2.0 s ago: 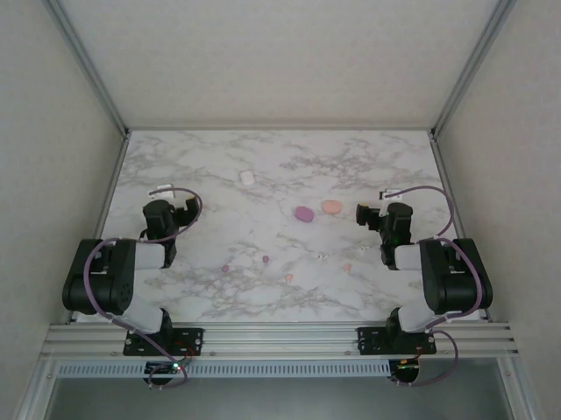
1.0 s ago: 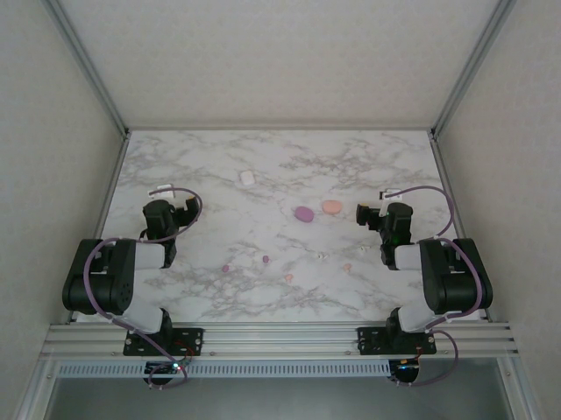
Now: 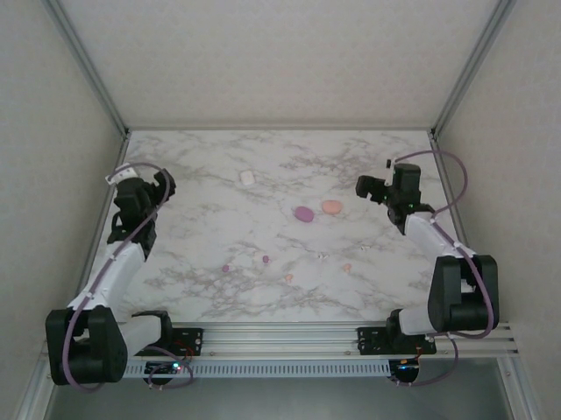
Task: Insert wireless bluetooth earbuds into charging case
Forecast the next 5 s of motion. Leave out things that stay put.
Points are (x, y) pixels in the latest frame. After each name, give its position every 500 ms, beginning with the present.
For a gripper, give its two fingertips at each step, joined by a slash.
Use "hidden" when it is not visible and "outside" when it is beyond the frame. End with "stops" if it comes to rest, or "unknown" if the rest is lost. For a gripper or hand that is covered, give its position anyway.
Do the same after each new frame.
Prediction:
purple charging case: (304, 213) (304, 213) (304, 213) (304, 213) (304, 213) (304, 213) hidden hidden (295, 183) stops
robot's left gripper: (133, 185)/(162, 171) (192, 190)/(219, 183) (220, 196)/(247, 193) (213, 192)/(241, 188) (212, 192)/(241, 188) (212, 192)/(241, 188) (212, 192)/(240, 188) (220, 191)/(245, 186) (255, 175)/(272, 174) (279, 181)/(293, 181) (287, 179)/(295, 180)
robot's right gripper: (363, 180)/(392, 185) (338, 176)/(355, 182) (318, 182)/(332, 186) (294, 201)/(310, 200) (292, 213)/(309, 207) (291, 221)/(305, 214) (294, 221)/(305, 214) (294, 214)/(303, 208) (289, 189)/(297, 179) stops

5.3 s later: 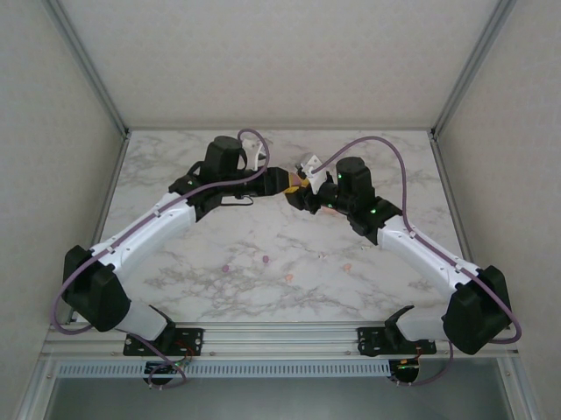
purple charging case: (294, 180) (290, 175) (286, 170) (287, 167) (288, 165) (286, 163) (279, 169) (277, 175) stops
robot's left gripper: (287, 180)/(295, 180) (282, 176)/(287, 175) (279, 168)/(282, 165) (281, 166)/(283, 163) (281, 164)/(284, 161) (278, 166)/(284, 159) (249, 157)/(265, 175) (260, 170)/(266, 189) (270, 176)/(272, 192) (270, 172)/(273, 188) (271, 170)/(273, 189)
robot's right gripper: (284, 187)/(292, 177) (291, 188)/(307, 170) (290, 184)/(303, 165) (286, 177)/(296, 160) (286, 173)/(295, 158) (285, 171)/(291, 159) (284, 175)/(287, 164) (282, 181)/(284, 171) stops

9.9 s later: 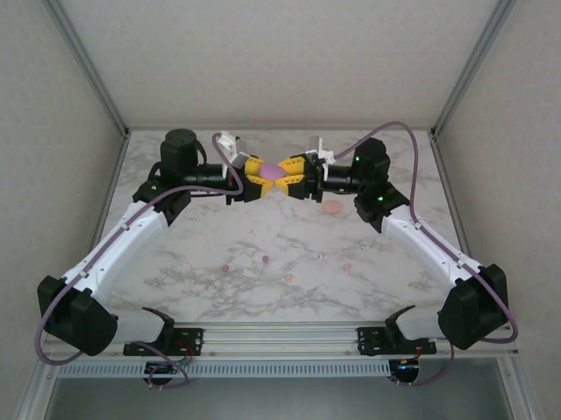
purple charging case: (273, 172) (273, 171) (271, 169) (269, 167) (261, 162) (232, 149) (221, 148) stops
purple earbud: (266, 259) (266, 259) (266, 259) (266, 259) (266, 259) (266, 259) (266, 259) (266, 259) (266, 259) (266, 259) (270, 240)
robot's left gripper: (272, 170)/(273, 184) (272, 171)/(274, 183) (272, 175)/(274, 186) (271, 176)/(273, 188) (260, 166)/(265, 174) (231, 151)/(239, 159) (219, 152)/(228, 161) stops
robot's right gripper: (278, 179)/(279, 169) (278, 179)/(279, 168) (277, 181)/(280, 167) (275, 162)/(283, 149) (293, 139)/(306, 135) (287, 211)/(297, 212) (256, 247)/(265, 245) (258, 255)/(267, 252) (261, 257)/(267, 255) (261, 257)/(267, 255) (265, 246)/(270, 245)

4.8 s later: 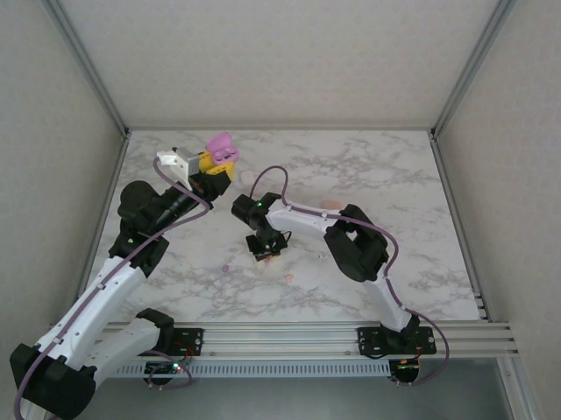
purple charging case: (222, 149) (224, 150) (235, 155) (250, 164) (259, 168) (261, 166) (263, 164) stops
purple earbud: (267, 260) (274, 211) (279, 195) (283, 177) (282, 168) (277, 167) (273, 167) stops
robot's left gripper: (221, 154)/(231, 162) (224, 154)/(233, 162) (233, 158)/(242, 166) (250, 167)/(257, 177) (263, 171)/(268, 182) (264, 171)/(269, 181) (264, 169)/(269, 180) (264, 167)/(270, 177) stops
robot's right gripper: (262, 257)/(267, 255) (271, 205)/(274, 207) (275, 193)/(277, 195) (285, 165)/(286, 166) (277, 163)/(279, 163) (273, 164)/(275, 164) (271, 159)/(273, 159) (270, 159)/(273, 159) (271, 157)/(276, 158) stops

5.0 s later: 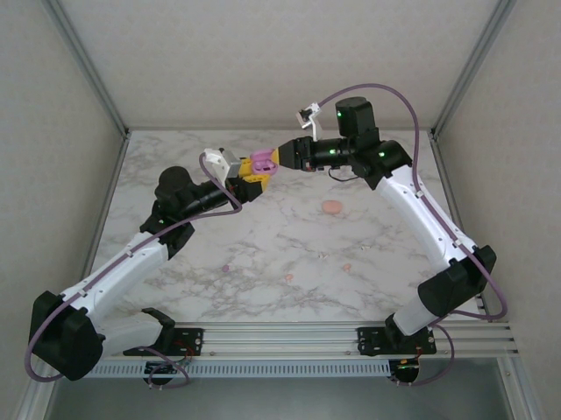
purple charging case: (264, 162) (257, 155) (233, 143) (222, 136) (222, 137) stops
purple earbud: (272, 165) (264, 159) (242, 146) (231, 139) (231, 141) stops
purple earbud: (225, 269) (225, 269) (225, 269) (225, 269) hidden hidden hidden hidden hidden hidden (278, 260)
robot's left gripper: (263, 164)/(269, 175) (258, 160)/(265, 170) (230, 148)/(240, 156) (221, 141)/(231, 149) (221, 142)/(231, 150) (221, 142)/(231, 150) (221, 142)/(231, 150) (222, 142)/(232, 150) stops
robot's right gripper: (272, 156)/(277, 156) (292, 154)/(300, 153) (282, 208)/(292, 210) (226, 251)/(237, 247) (219, 269)/(230, 259) (220, 271)/(229, 261) (220, 269)/(227, 261) (235, 267)/(241, 260) (277, 250)/(285, 247) (275, 249)/(285, 246) (268, 252)/(277, 248)

